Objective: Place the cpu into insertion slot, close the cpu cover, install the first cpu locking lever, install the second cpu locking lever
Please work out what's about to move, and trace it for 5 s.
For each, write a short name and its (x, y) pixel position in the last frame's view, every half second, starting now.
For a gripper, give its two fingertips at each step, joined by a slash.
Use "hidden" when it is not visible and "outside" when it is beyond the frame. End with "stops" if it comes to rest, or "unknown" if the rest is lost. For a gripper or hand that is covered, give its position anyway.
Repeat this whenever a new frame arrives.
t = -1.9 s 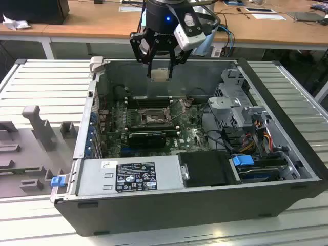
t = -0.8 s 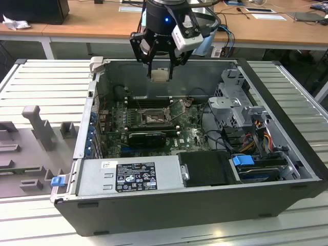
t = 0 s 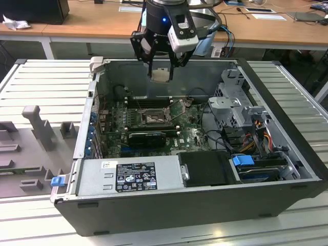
square silver CPU: (160, 76) (161, 76) (161, 77) (161, 78) (161, 78) (162, 79) (162, 80) stops
gripper: (169, 79)/(152, 76) (170, 79)/(153, 76) (170, 80)/(154, 76) (171, 82)/(154, 77) (171, 83)/(155, 77) (171, 83)/(156, 77) (171, 84)/(157, 77) (171, 85)/(158, 77) (171, 86)/(158, 77) stops

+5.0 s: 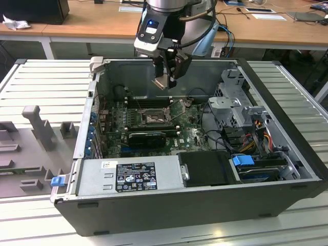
square silver CPU: (163, 82) (163, 83) (164, 84) (164, 85) (164, 87) (164, 88) (164, 90) (163, 91) (163, 93) (162, 96) (162, 98)
gripper: (171, 88)/(160, 79) (170, 89)/(161, 79) (170, 90)/(162, 80) (168, 91)/(162, 81) (168, 93)/(163, 82) (166, 94)/(162, 84) (165, 96)/(162, 85) (164, 98)/(163, 87) (164, 100)/(162, 90) (163, 103)/(162, 92) (163, 105)/(161, 94)

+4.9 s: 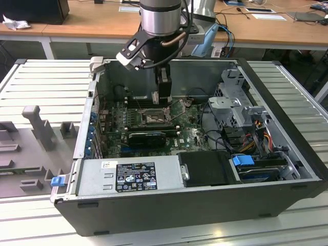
square silver CPU: (162, 97) (162, 99) (162, 100) (161, 102) (161, 105) (160, 107) (159, 109) (157, 111) (157, 112) stops
gripper: (163, 104)/(161, 93) (163, 106)/(161, 95) (162, 108)/(161, 97) (162, 109)/(161, 98) (162, 113)/(160, 102) (161, 115)/(159, 105) (160, 117)/(158, 106) (158, 118)/(156, 107) (156, 120)/(155, 109) stops

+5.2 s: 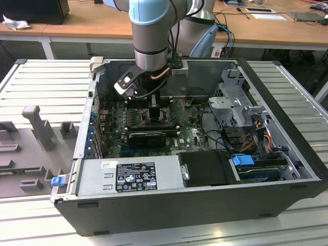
gripper: (155, 122)/(154, 112) (155, 123)/(154, 113) (155, 123)/(154, 113) (155, 124)/(154, 112) (155, 123)/(155, 111) (155, 123)/(155, 111) (156, 122)/(155, 111) (156, 121)/(155, 109) (156, 119)/(155, 112) (155, 115)/(155, 114) (155, 113)/(155, 113)

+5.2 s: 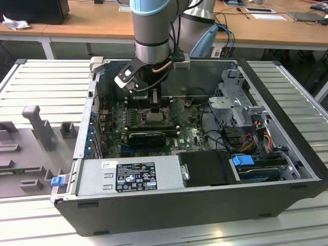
gripper: (155, 112)/(155, 112) (157, 111)/(157, 111) (157, 110)/(157, 110) (157, 108)/(157, 108) (158, 107)/(158, 107) (158, 105)/(158, 105) (160, 105)/(160, 105) (164, 104)/(164, 104) (166, 103)/(166, 103) (167, 103)/(167, 103) (171, 103)/(171, 103)

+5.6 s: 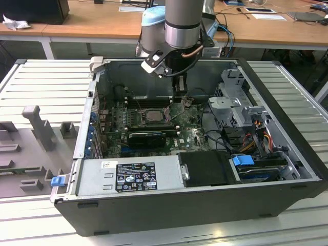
gripper: (176, 103)/(176, 103) (179, 103)/(179, 103) (181, 103)/(181, 103) (185, 103)/(185, 102) (187, 103)/(187, 103) (188, 103)/(188, 103) (190, 105)/(190, 105) (189, 106)/(189, 106) stops

